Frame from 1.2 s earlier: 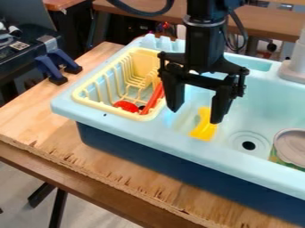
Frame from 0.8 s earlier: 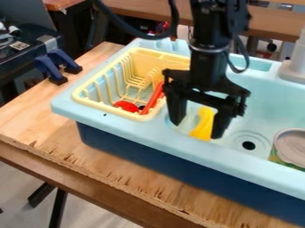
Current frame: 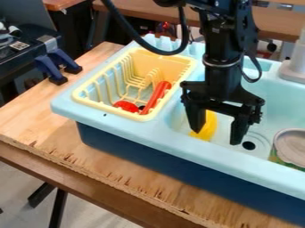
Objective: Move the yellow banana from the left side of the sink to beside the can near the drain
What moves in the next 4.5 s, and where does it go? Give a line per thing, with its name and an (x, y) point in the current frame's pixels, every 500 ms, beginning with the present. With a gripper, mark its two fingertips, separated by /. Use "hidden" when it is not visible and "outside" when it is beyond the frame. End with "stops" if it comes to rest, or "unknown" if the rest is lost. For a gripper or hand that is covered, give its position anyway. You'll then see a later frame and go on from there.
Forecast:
yellow banana: (205, 125) (210, 127) (214, 131) (211, 132) (219, 123) (232, 112) (242, 113) (254, 119) (257, 124) (256, 127)
black robot gripper: (197, 132)/(235, 144) (200, 130)/(235, 144) (200, 135)/(229, 145) (199, 137)/(223, 146) (210, 128)/(229, 139) (225, 116)/(239, 128) (234, 117)/(242, 129) (248, 123)/(252, 134) (247, 125)/(254, 142) (244, 127)/(253, 149)

